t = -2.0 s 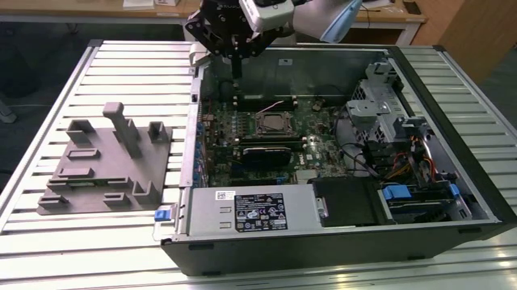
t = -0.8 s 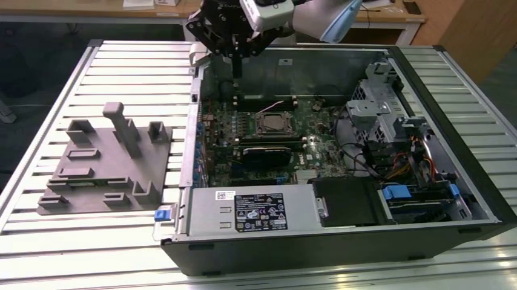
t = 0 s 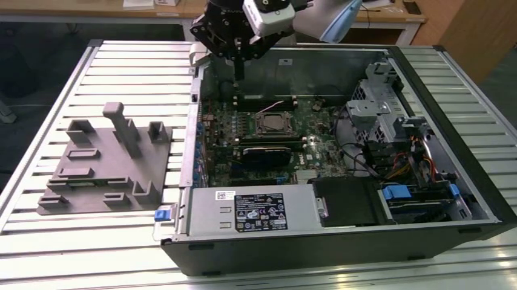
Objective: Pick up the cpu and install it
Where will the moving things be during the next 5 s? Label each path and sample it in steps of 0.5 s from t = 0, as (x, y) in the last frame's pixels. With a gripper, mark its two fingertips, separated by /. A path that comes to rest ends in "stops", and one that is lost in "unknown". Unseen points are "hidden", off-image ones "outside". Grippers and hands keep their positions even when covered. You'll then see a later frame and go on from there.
gripper: (240, 85)/(240, 85) (247, 85)/(246, 85) (252, 84)/(251, 84) (253, 87)/(253, 87) (258, 88)/(258, 88) (263, 89)/(263, 89) (264, 92)/(264, 92) (264, 93)/(264, 93) (264, 95)/(264, 95) stops

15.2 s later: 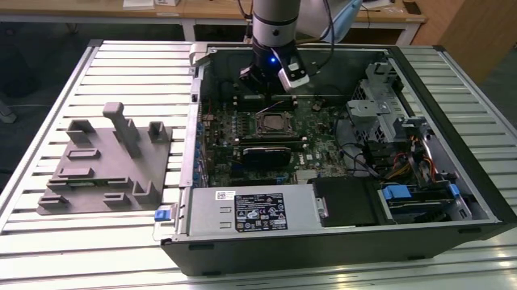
gripper: (267, 107)/(266, 107) (268, 107)/(268, 106) (270, 107)/(269, 107) (272, 108)/(272, 108) (275, 108)/(274, 108) (276, 109)/(276, 109) stops

